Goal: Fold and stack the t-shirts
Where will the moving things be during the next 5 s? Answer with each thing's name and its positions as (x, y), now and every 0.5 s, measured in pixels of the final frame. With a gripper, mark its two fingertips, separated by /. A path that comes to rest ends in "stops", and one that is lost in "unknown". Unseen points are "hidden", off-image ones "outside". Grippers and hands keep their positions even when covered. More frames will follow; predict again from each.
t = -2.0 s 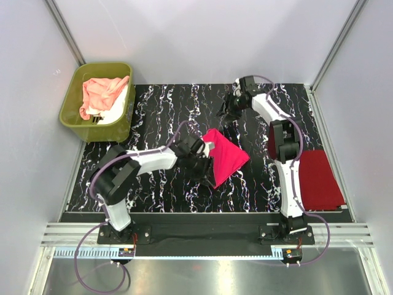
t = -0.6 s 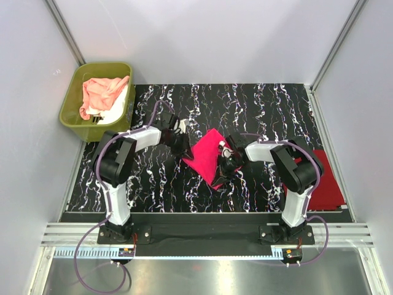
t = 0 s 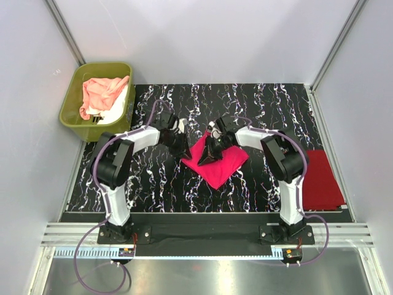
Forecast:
folded bright pink t-shirt: (215, 159) (213, 161) (208, 162) (206, 160) (206, 160) stops
robot's left gripper: (189, 158)/(191, 158) (184, 164)/(189, 163) (196, 157)/(208, 161) (209, 159)/(221, 165) (220, 161)/(230, 169) (211, 160)/(223, 169) (211, 178)/(216, 192) (216, 183)/(217, 195) (219, 181)/(220, 190) (222, 185)/(223, 185) (219, 182)/(219, 182)
robot's right gripper: (199, 165)/(199, 165) (219, 168)/(224, 171) (230, 165)/(239, 172) (227, 151)/(235, 158) (248, 152)/(262, 163) (243, 162)/(255, 173) stops

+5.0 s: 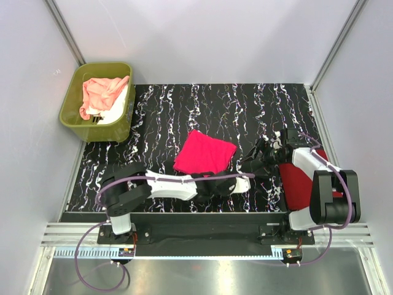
folded bright pink t-shirt: (204, 157) (205, 158) (205, 159) (206, 161) (208, 161) (216, 164) (242, 160) (270, 161) (284, 151) (291, 147) (296, 149)
robot's left gripper: (219, 181)/(219, 181) (218, 176)/(218, 176) (218, 169)/(218, 169) (217, 166)/(217, 166) (217, 164)/(217, 164) (208, 160)/(214, 171) (189, 161)/(199, 171) (183, 167)/(192, 179) (181, 168)/(190, 182) stops
robot's right gripper: (241, 161)/(252, 174) (237, 155)/(245, 169) (225, 157)/(233, 170) (222, 157)/(228, 167) (223, 154)/(226, 160) (233, 156)/(233, 156) (265, 153)/(265, 153) (289, 149)/(289, 149) (302, 135)/(302, 135) (309, 130)/(309, 130) (317, 134)/(317, 134)

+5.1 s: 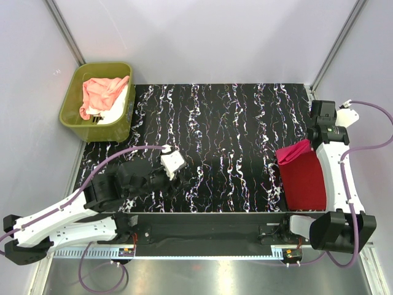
folded bright pink t-shirt: (297, 151) (298, 152) (298, 151) (298, 150) (298, 151) (298, 159) (299, 165) (301, 169) (304, 173) (305, 176) (305, 177)
robot's right gripper: (316, 137)/(316, 137) (316, 138)/(316, 138) (313, 134)/(313, 134) (313, 132)/(313, 132) (314, 133)/(314, 133) (319, 149)/(319, 149) (319, 164)/(319, 164) (325, 176)/(325, 176) (326, 184)/(326, 184) (332, 192)/(336, 203) (320, 196)/(320, 196)

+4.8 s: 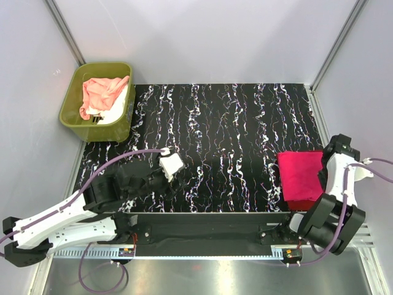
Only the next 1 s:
robot's right gripper: (326, 191)/(326, 191) (318, 203)/(318, 203) (329, 189)/(329, 190)

